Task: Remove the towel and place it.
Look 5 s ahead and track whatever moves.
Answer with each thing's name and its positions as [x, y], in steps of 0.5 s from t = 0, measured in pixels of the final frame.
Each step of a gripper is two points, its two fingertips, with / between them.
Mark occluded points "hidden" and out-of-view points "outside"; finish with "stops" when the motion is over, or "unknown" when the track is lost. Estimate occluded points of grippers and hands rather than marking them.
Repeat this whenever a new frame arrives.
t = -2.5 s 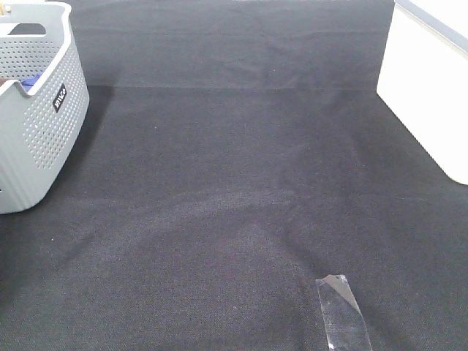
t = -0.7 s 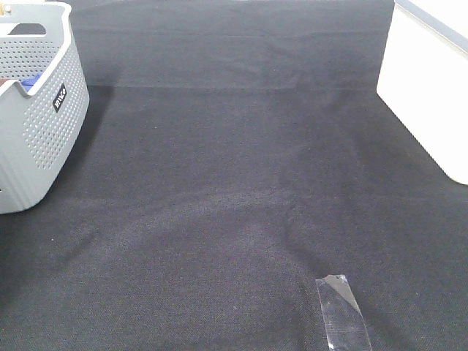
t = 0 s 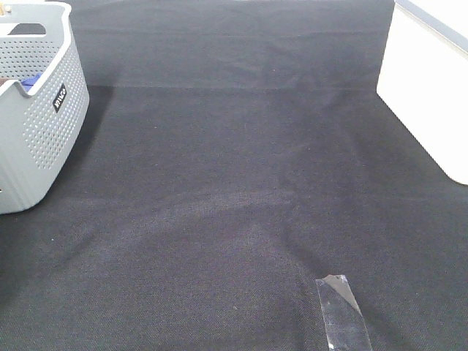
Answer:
brown towel: [3, 82] [3, 82] [3, 82] [3, 82] [3, 82] [3, 81] [3, 72] [17, 68] [31, 63] [47, 58] [95, 51]
right gripper: outside outside outside outside outside outside outside outside outside [409, 97]/[418, 86] [332, 57]/[342, 39]

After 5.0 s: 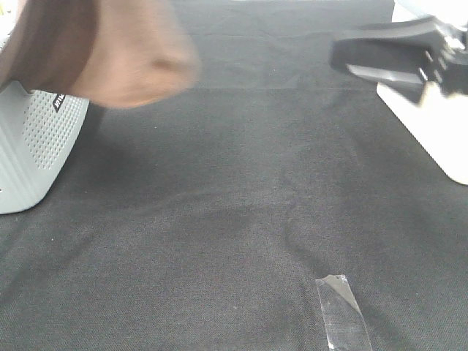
brown towel: [95, 51] [96, 56] [102, 56] [106, 55] [117, 60] [131, 65] [212, 66] [257, 77] [212, 75] [200, 64] [213, 52]
right gripper: [332, 57]/[342, 39] [220, 34]/[230, 19] [141, 85]/[162, 48] [151, 81]/[159, 67] [178, 65]/[180, 60] [213, 51]/[213, 45] outside outside outside outside outside

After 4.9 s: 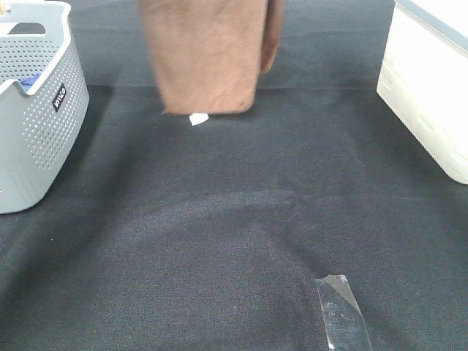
brown towel: [210, 53] [220, 49] [224, 51] [225, 55] [227, 60] [233, 68] [238, 77] [232, 173] [232, 234] [232, 252] [231, 252]
right gripper: outside outside outside outside outside outside [434, 57]/[431, 50] [441, 207]/[440, 200] [439, 304]/[438, 298] outside outside

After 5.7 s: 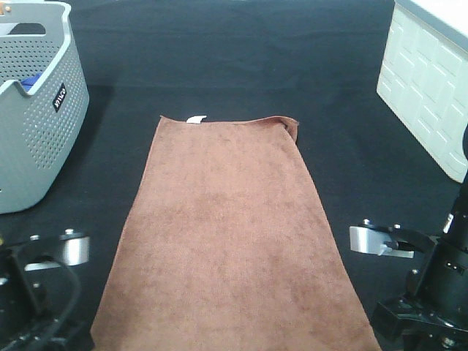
left gripper: outside outside outside outside [100, 146]/[153, 157] [128, 125]/[172, 134] [120, 122]/[160, 124] [119, 135]/[157, 135] [130, 139]/[166, 137] [135, 139]/[170, 138] [138, 139]/[168, 138]
right gripper: outside outside outside outside [388, 162]/[433, 179] [388, 103]/[433, 119] [361, 118]/[397, 131] [337, 135]/[363, 144] [319, 136]/[341, 146] [286, 135]/[306, 140] [272, 136]/[290, 137]

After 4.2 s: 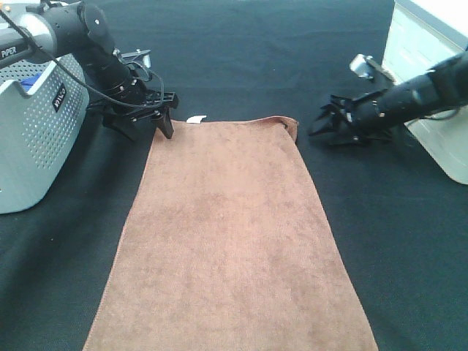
brown towel: [230, 252] [230, 252] [230, 252] [230, 252] [230, 252] [231, 246] [234, 227] [235, 216] [233, 215] [234, 226] [234, 231]
left gripper: [133, 140]/[170, 138] [136, 139]/[170, 138] [140, 139]/[166, 138] [151, 140]/[166, 140] [162, 141]/[166, 141] [165, 123]/[169, 123] [162, 77]/[166, 76] [161, 61]/[165, 59] [159, 59]/[163, 57] [160, 83]/[165, 81] [158, 86]/[167, 82]
right gripper: [309, 134]/[329, 143] [273, 135]/[294, 139] [272, 137]/[288, 136] [278, 139]/[288, 138] [284, 141]/[288, 140] [284, 115]/[288, 113] [290, 81]/[292, 78] [291, 63]/[294, 61] [285, 71]/[288, 68] [284, 88]/[284, 84] [288, 92]/[279, 85]

